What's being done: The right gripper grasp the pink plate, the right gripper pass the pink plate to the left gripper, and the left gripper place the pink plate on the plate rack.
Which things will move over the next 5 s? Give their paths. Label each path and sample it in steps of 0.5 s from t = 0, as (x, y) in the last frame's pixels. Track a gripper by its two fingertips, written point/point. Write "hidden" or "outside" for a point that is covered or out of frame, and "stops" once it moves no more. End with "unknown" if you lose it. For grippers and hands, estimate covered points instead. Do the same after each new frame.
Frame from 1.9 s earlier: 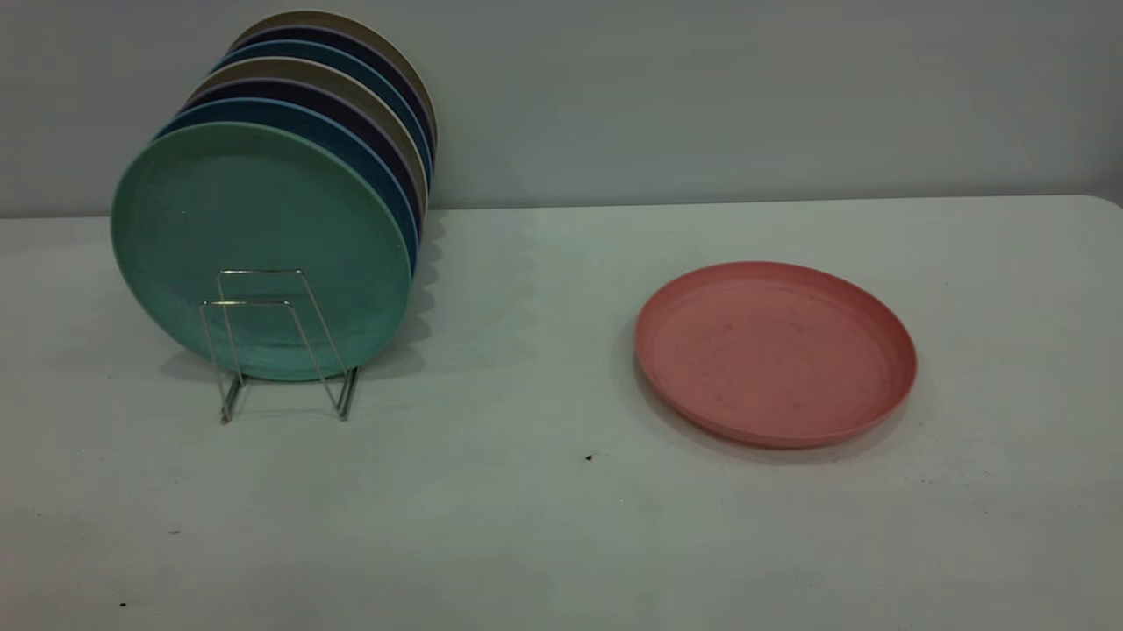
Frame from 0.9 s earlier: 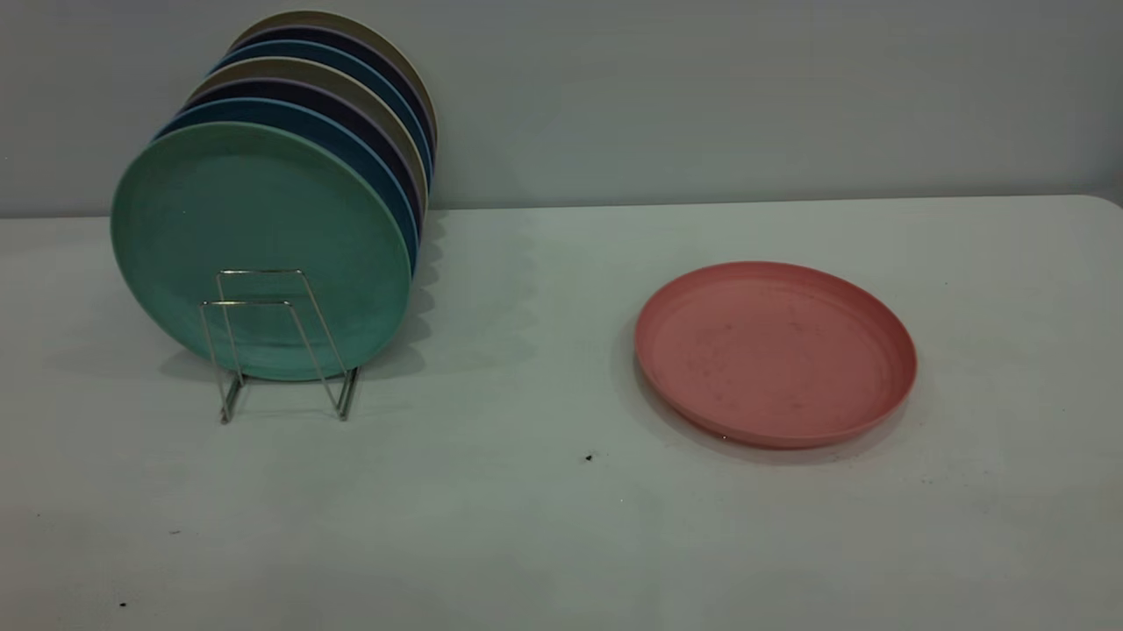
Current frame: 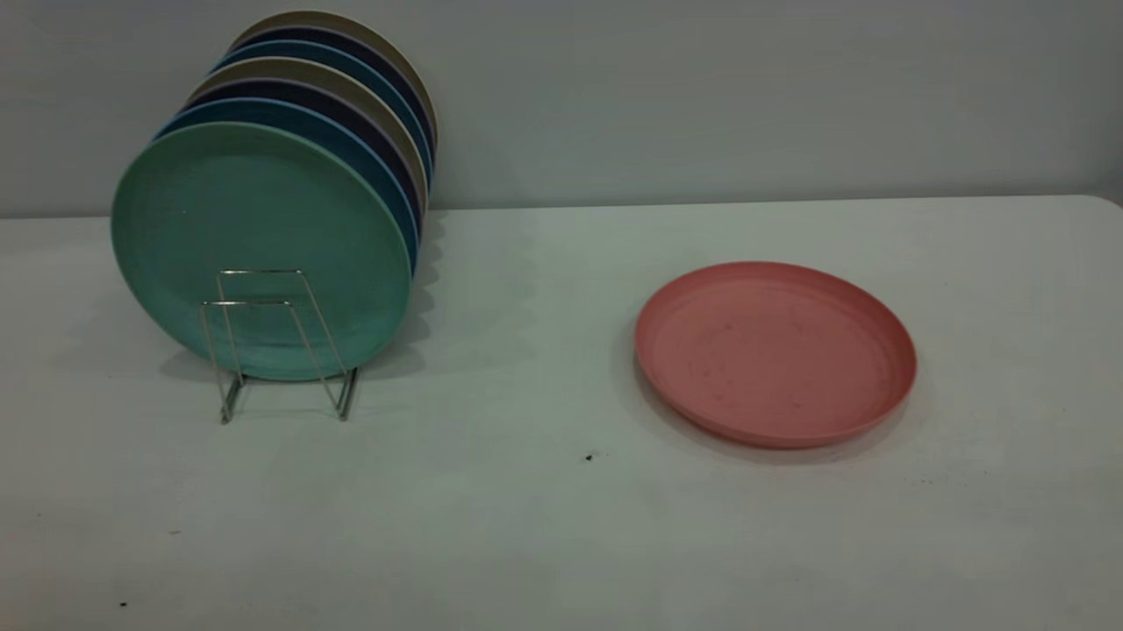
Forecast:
pink plate: (776, 354) (776, 354) (776, 354) (776, 354) (776, 354) (776, 354) (744, 334) (695, 303) (646, 271) (639, 272) (651, 277)
robot's left gripper: outside outside outside/(28, 38) (274, 123)/(335, 108) (376, 175)/(431, 148) (378, 174)/(432, 147) (374, 168)/(429, 142) (384, 174)/(439, 148) (467, 232)/(526, 213) (514, 261)/(531, 256) (522, 260)/(527, 259)
robot's right gripper: outside outside (1088, 187)/outside (976, 246)/(1036, 266) (929, 313)/(972, 342) (886, 350)/(922, 383) (855, 372)/(870, 387) (798, 318)/(799, 319) (755, 294)/(756, 296) (752, 301)/(752, 302) (747, 238)/(760, 261)

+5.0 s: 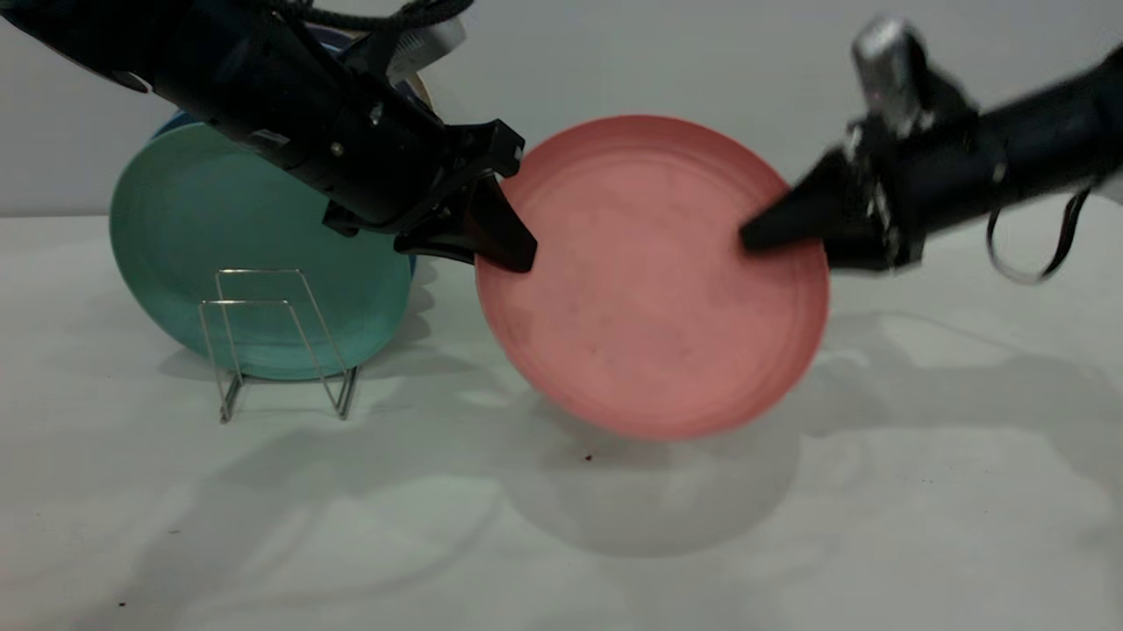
pink plate: (651, 277) (560, 221) (270, 172) (210, 106) (167, 85) (160, 107) (165, 109) (176, 110) (186, 126) (192, 147) (198, 163)
robot's left gripper: (522, 260)/(527, 259) (438, 157)/(442, 159) (190, 48)/(192, 53) outside outside outside outside outside outside (143, 9)/(143, 16) (151, 27)/(150, 37)
robot's right gripper: (747, 238)/(760, 261) outside outside outside outside outside outside stops

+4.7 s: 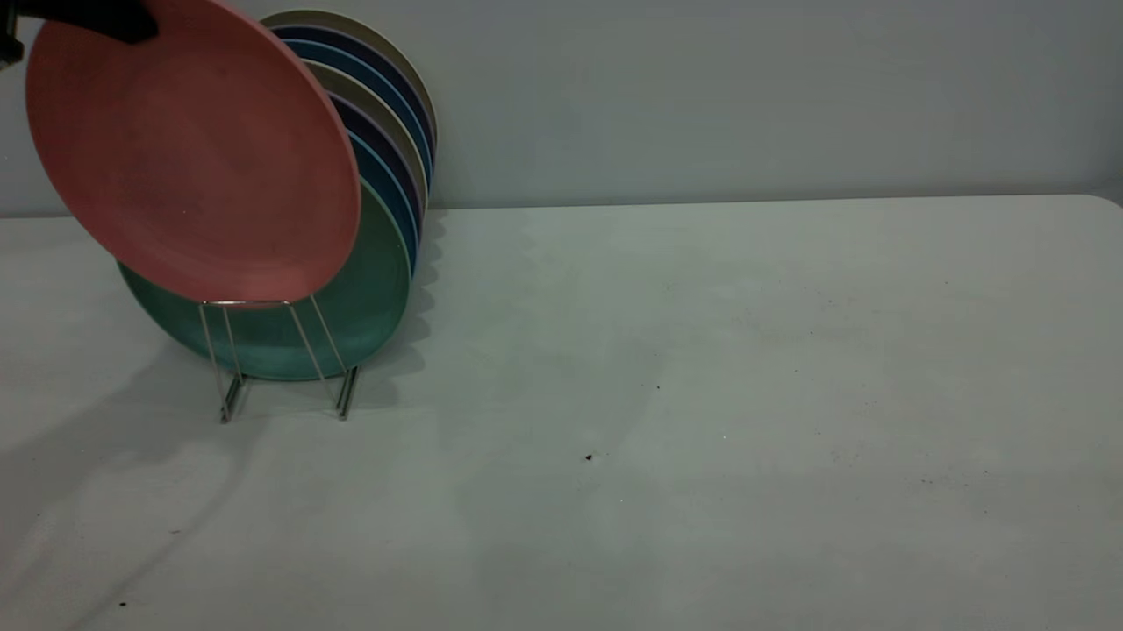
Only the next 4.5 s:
pink plate: (193, 149) (201, 171) (209, 193) (219, 217) (230, 243) (241, 269) (246, 280) stops
robot's left gripper: (146, 16)/(145, 23) (153, 28)/(151, 45) (154, 16)/(152, 61) (155, 19)/(155, 70) outside/(132, 46) outside outside outside outside outside

